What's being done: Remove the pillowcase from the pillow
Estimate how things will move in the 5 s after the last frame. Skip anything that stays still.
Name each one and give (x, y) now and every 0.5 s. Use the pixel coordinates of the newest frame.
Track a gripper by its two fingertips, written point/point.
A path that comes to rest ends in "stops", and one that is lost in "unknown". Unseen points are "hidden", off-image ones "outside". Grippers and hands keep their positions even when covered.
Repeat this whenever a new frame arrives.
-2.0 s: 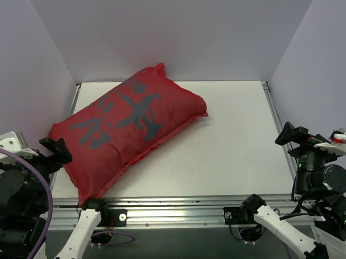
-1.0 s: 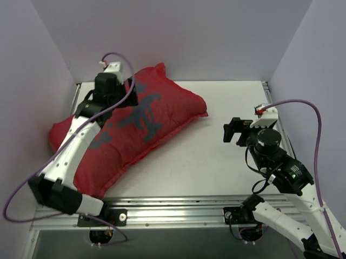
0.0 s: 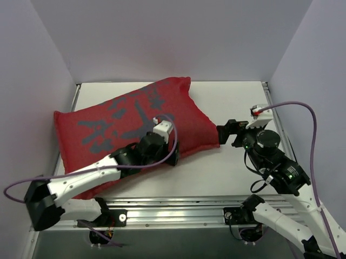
red patterned pillowcase: (134, 132) (134, 134) (133, 134) (151, 133) (153, 123) (156, 125) (157, 125) (144, 124) stops
white pillow: hidden hidden hidden hidden (151, 119) (153, 120) (153, 120) (139, 119) hidden hidden (138, 119)
robot's left gripper: (162, 148)/(179, 154) (113, 144)/(132, 138) (103, 151)/(121, 143) (106, 129)/(123, 122) (107, 117)/(122, 108) (123, 133)/(137, 126) (132, 144)/(145, 138) (130, 141)/(146, 145) (161, 146)/(174, 162) (166, 140)/(176, 155) (170, 143)/(170, 143)
robot's right gripper: (216, 126)/(239, 124) (187, 109)/(207, 105) (180, 115)/(182, 115) (172, 154)/(173, 153) (160, 147)/(165, 145) (181, 125)/(200, 120) (176, 125)/(192, 122) (162, 114)/(178, 110) (186, 117)/(206, 114) (196, 134)/(215, 132) (200, 136)/(219, 134)

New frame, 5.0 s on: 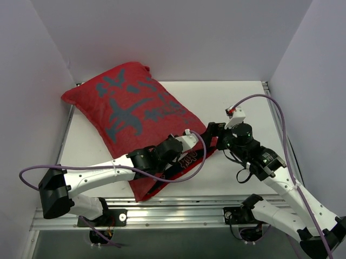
robot's left gripper: (170, 143)/(170, 143) (168, 129)/(168, 129) (169, 127)/(169, 127) (167, 130)/(167, 130) (169, 131)/(169, 131) (171, 130)/(171, 130) (171, 127)/(171, 127) (171, 126)/(171, 126) (165, 127)/(165, 127) (146, 121)/(146, 121) (136, 127)/(156, 130)
robot's right gripper: (200, 136)/(219, 134) (191, 152)/(207, 147) (181, 151)/(196, 148) (192, 132)/(207, 133) (195, 118)/(211, 120) (199, 124)/(215, 127) (181, 151)/(194, 155) (171, 151)/(181, 154) (172, 151)/(172, 151) (182, 141)/(184, 141) (182, 134)/(183, 134)

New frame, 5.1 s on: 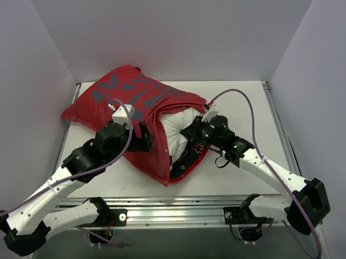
red patterned pillowcase: (140, 119) (139, 117) (138, 117) (138, 117) (137, 115) (136, 114) (135, 113) (135, 113) (135, 113) (135, 112) (137, 110)
robot's left gripper: (134, 134)/(153, 137) (153, 168)/(167, 171) (156, 166)/(156, 166) (138, 164)/(138, 164) (154, 162)/(154, 162) (163, 158)/(163, 158) (163, 158)/(163, 158) (157, 159)/(157, 159) (155, 160)/(155, 160) (153, 159)/(153, 159) (148, 159)/(148, 159)
robot's right gripper: (181, 131)/(183, 131) (181, 128)/(182, 128) (183, 128)/(185, 128) (202, 115)/(203, 115) (183, 143)/(195, 144) (176, 148)/(187, 152) (171, 152)/(172, 152) (168, 147)/(169, 147) (169, 147)/(170, 147) (177, 142)/(178, 142) (180, 140)/(181, 140)

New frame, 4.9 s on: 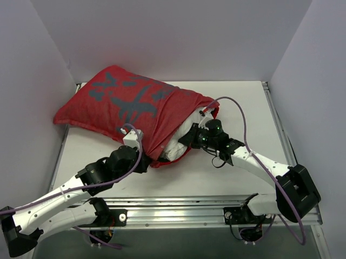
red patterned pillowcase: (135, 110) (142, 111) (161, 117) (163, 126) (166, 126) (176, 128) (194, 122) (194, 118) stops
white pillow: (136, 111) (144, 114) (160, 124) (160, 133) (162, 133) (169, 131) (185, 123) (183, 120) stops
robot's left gripper: (150, 159)/(150, 159) (138, 150)/(138, 150) (133, 152)/(136, 151) (120, 159)/(132, 153) (119, 159)/(133, 153) (122, 143)/(139, 141) (130, 114)/(147, 111) (119, 132)/(136, 126) (136, 166)/(149, 159) (151, 162)/(161, 157) (160, 157)/(160, 157)
robot's right gripper: (179, 140)/(181, 140) (182, 140)/(184, 140) (177, 172)/(178, 171) (162, 185)/(166, 168) (189, 133)/(209, 128) (170, 152)/(186, 146) (167, 148)/(184, 144) (162, 140)/(178, 137) (163, 140)/(180, 137) (165, 141)/(181, 137) (166, 146)/(183, 142)

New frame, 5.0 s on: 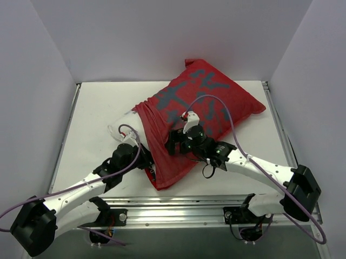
red patterned pillowcase: (194, 118) (198, 114) (198, 114) (198, 114) (196, 115) (186, 121) (178, 130) (178, 130) (183, 132) (192, 132) (195, 134)
white pillow: (183, 120) (188, 115) (189, 115) (189, 115) (182, 121) (166, 139) (156, 150) (156, 150) (160, 152) (167, 150) (167, 147)
robot's left gripper: (160, 157)/(160, 157) (166, 145)/(166, 145) (167, 144)/(167, 144) (167, 144)/(167, 144) (150, 146)/(150, 146) (129, 168)/(129, 168) (111, 185)/(126, 178) (114, 147)/(133, 146) (123, 154)/(140, 154) (130, 147)/(146, 147) (127, 140)/(144, 142)
robot's right gripper: (165, 146)/(182, 141) (181, 152)/(198, 148) (195, 154)/(209, 157) (196, 154)/(199, 155) (212, 142)/(213, 143) (219, 135)/(219, 136) (222, 116)/(235, 124) (170, 112)/(188, 106) (148, 128)/(160, 116) (175, 117)/(176, 116) (179, 115)/(180, 115)

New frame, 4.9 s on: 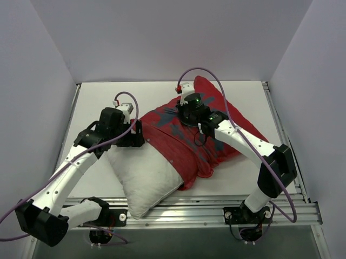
red patterned pillowcase: (195, 133) (196, 134) (194, 134) (195, 134) (203, 136) (202, 137) (195, 131) (193, 124) (192, 122) stops
white pillow: (167, 147) (167, 148) (166, 148) (166, 148) (167, 149) (163, 147) (160, 139) (158, 136) stops
robot's left gripper: (126, 140)/(144, 141) (140, 146)/(143, 146) (139, 145)/(139, 145) (136, 144)/(136, 144) (130, 143)/(130, 143) (125, 141)/(125, 141) (123, 126)/(123, 126) (121, 135)/(139, 135) (137, 153)/(155, 160) (142, 158)/(153, 161) (150, 159)/(150, 159)
robot's right gripper: (179, 116)/(180, 115) (175, 118)/(177, 117) (150, 121)/(167, 111) (170, 110)/(172, 109) (211, 97)/(212, 98) (195, 101)/(210, 102) (189, 132)/(205, 131) (184, 116)/(199, 115) (181, 115)/(196, 114) (179, 117)/(194, 116) (183, 133)/(199, 131)

